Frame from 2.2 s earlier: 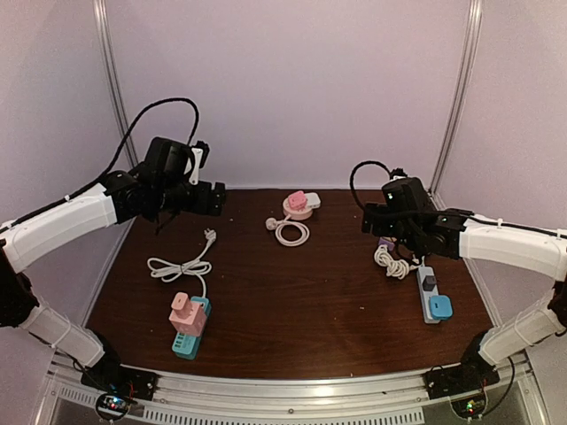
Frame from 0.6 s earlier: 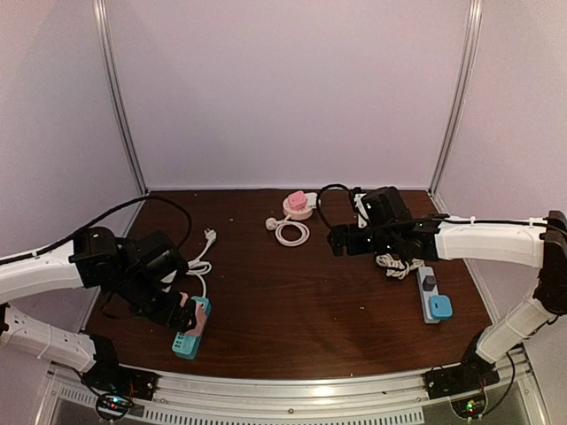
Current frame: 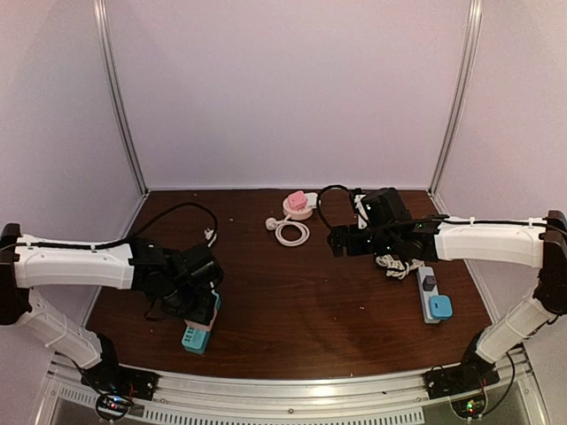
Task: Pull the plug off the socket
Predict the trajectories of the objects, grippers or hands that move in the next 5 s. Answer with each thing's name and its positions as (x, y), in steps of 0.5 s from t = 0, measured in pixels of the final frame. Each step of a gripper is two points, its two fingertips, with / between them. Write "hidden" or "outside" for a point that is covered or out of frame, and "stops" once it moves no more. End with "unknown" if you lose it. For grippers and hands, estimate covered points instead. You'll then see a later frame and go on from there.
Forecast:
teal power strip: (202, 322) (250, 292) (252, 292) (253, 291) (253, 290) (253, 290) (249, 288) (245, 285) stops
pink cube adapter: (200, 313) (251, 282) (252, 281) (253, 280) (253, 279) (252, 279) (248, 276) (245, 274) stops
small pink charger plug: hidden hidden hidden hidden (252, 263) hidden hidden hidden (235, 240) (198, 239) (169, 254)
robot's left gripper: (189, 310)/(211, 316) (241, 276)/(264, 285) (240, 258)/(273, 271) (229, 253)/(252, 261) (236, 260)/(255, 267) (241, 264)/(255, 269) (244, 262)/(253, 266) (240, 259)/(249, 263) (237, 242)/(246, 245) (179, 234)/(188, 232) (163, 259)/(169, 255)
robot's right gripper: (328, 241)/(360, 237) (331, 244)/(363, 239) (316, 250)/(347, 247) (287, 257)/(307, 262) (266, 264)/(279, 271) (258, 277)/(268, 282) (255, 275)/(261, 279) (252, 274)/(258, 278) (250, 272)/(258, 277) (247, 264)/(265, 272) (254, 233)/(279, 238)

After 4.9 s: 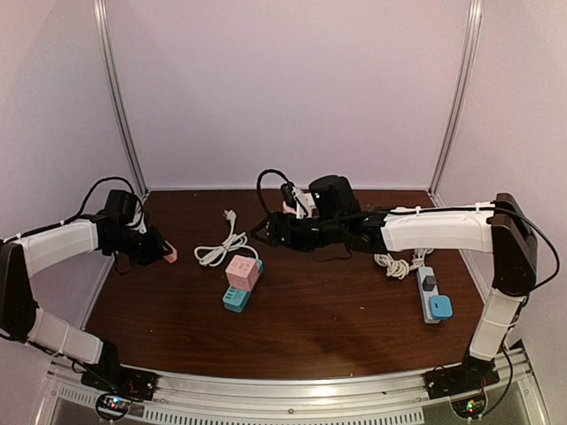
teal power strip: (243, 285) (243, 285) (243, 285) (243, 285) (243, 285) (243, 285) (243, 285) (244, 285) (251, 287) (265, 291) (267, 289)
pink cube adapter: (242, 273) (242, 273) (242, 273) (242, 273) (242, 273) (242, 273) (242, 273) (243, 273) (251, 276) (265, 280) (267, 278)
small pink charger plug: (168, 252) (172, 263) (176, 274) (178, 281) stops
robot's left gripper: (164, 256)/(170, 252) (170, 274)/(175, 270) (167, 286)/(179, 277) (157, 279)/(176, 269) (192, 251)/(218, 251) (228, 259)/(256, 267) (230, 263)/(255, 272) (233, 267)/(253, 275) (243, 270)/(262, 280) (257, 273)/(275, 283) (259, 269)/(277, 280)
robot's right gripper: (252, 234)/(276, 239) (258, 235)/(284, 237) (259, 238)/(286, 239) (261, 241)/(289, 242) (278, 247)/(306, 250) (288, 252)/(316, 255) (289, 254)/(317, 258) (289, 255)/(316, 259) (285, 261)/(293, 264) (280, 264)/(280, 264) (279, 273)/(279, 273)

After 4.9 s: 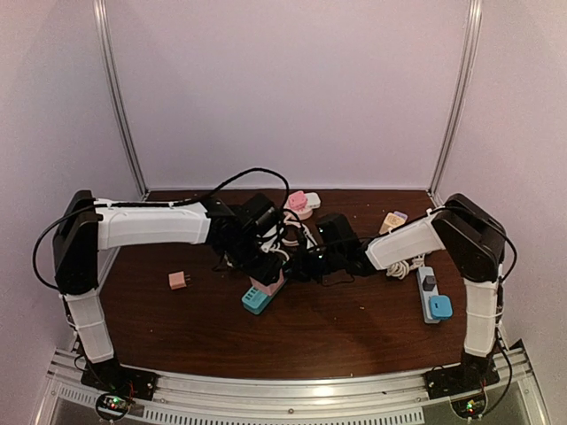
pink cube adapter: (267, 278) (267, 278) (267, 276) (265, 271) (259, 259) (231, 245) (178, 228) (156, 225) (154, 228) stops
robot's left gripper: (259, 269)/(277, 279) (259, 268)/(278, 279) (258, 266)/(277, 276) (257, 264)/(276, 271) (256, 255)/(274, 259) (224, 237)/(245, 243) (164, 219)/(185, 224) (147, 218)/(164, 226) (149, 220)/(164, 229) (149, 220)/(167, 231) (153, 221)/(174, 232)
robot's right gripper: (279, 273)/(279, 273) (279, 274)/(279, 274) (280, 273)/(280, 273) (281, 272)/(281, 272) (282, 272)/(282, 272) (285, 272)/(285, 272) (284, 240)/(297, 242) (310, 214)/(334, 216) (318, 217)/(343, 220) stops

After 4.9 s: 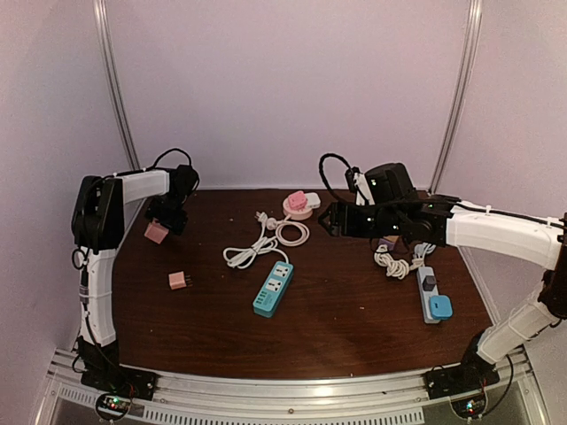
teal power strip: (273, 289) (273, 289) (273, 289) (273, 289) (273, 289) (273, 289) (273, 289) (273, 289) (273, 289) (248, 282) (225, 276)
pink cube adapter: (157, 230) (158, 230) (158, 230) (158, 230) (164, 230) (168, 230) (169, 230) (169, 230) hidden hidden hidden
robot's left gripper: (152, 222)/(172, 233) (160, 218)/(183, 226) (156, 216)/(180, 222) (144, 221)/(162, 222) (158, 224)/(168, 224) (166, 225)/(177, 225) (196, 217)/(217, 220) (255, 253)/(278, 263) (293, 294)/(314, 307) (272, 288)/(294, 299) (243, 279)/(266, 287)
robot's right gripper: (320, 221)/(345, 223) (320, 222)/(345, 224) (321, 226)/(346, 228) (321, 228)/(346, 230) (320, 233)/(345, 234) (319, 236)/(344, 237) (322, 233)/(347, 235) (342, 226)/(367, 231) (372, 220)/(396, 228) (386, 201)/(414, 211) (385, 219)/(410, 225)

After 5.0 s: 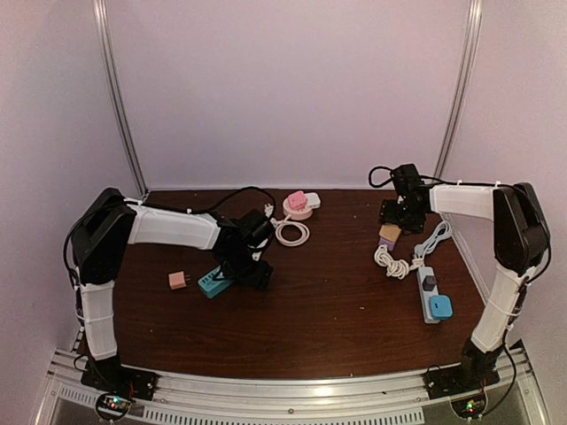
purple power strip: (392, 231) (384, 231) (350, 238) (312, 269) (301, 285) stops
beige cube adapter: (392, 227) (384, 228) (355, 237) (321, 268) (310, 285) (307, 289) (305, 290) (304, 289) (304, 288) (307, 286) (308, 277)
robot's left gripper: (243, 279)/(266, 287) (239, 275)/(261, 283) (239, 268)/(262, 275) (247, 263)/(271, 267) (265, 275)/(281, 274) (286, 273)/(290, 271) (287, 280)/(288, 280) (287, 277)/(288, 277) stops
robot's right gripper: (385, 219)/(410, 225) (376, 221)/(395, 225) (346, 234)/(365, 234) (313, 267)/(331, 260) (302, 286)/(319, 276) (296, 292)/(314, 282) (296, 291)/(314, 281) (295, 292)/(312, 279) (297, 289)/(315, 276) (300, 285)/(317, 274) (300, 283)/(318, 273)

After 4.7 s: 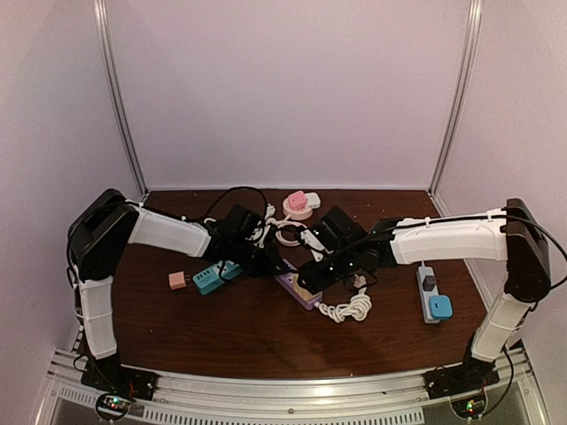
beige cube adapter: (307, 282) (308, 272) (316, 256) (344, 227) (355, 224) (359, 233) stops
robot's left gripper: (285, 274)/(287, 273) (285, 274)/(287, 274) (286, 273)/(288, 272) (282, 262)/(286, 262) (269, 253)/(274, 252) (267, 255)/(272, 255) (263, 253)/(270, 253) (267, 223)/(278, 224) (272, 232)/(282, 233) (275, 238)/(282, 239) (278, 238)/(282, 239)
robot's right gripper: (301, 283)/(318, 273) (297, 283)/(314, 270) (307, 254)/(326, 245) (345, 214)/(362, 217) (346, 224)/(359, 231) (354, 225)/(370, 236) (361, 223)/(379, 233) (367, 208)/(390, 216) (363, 210)/(389, 216) (355, 219)/(382, 223) (351, 221)/(378, 225)

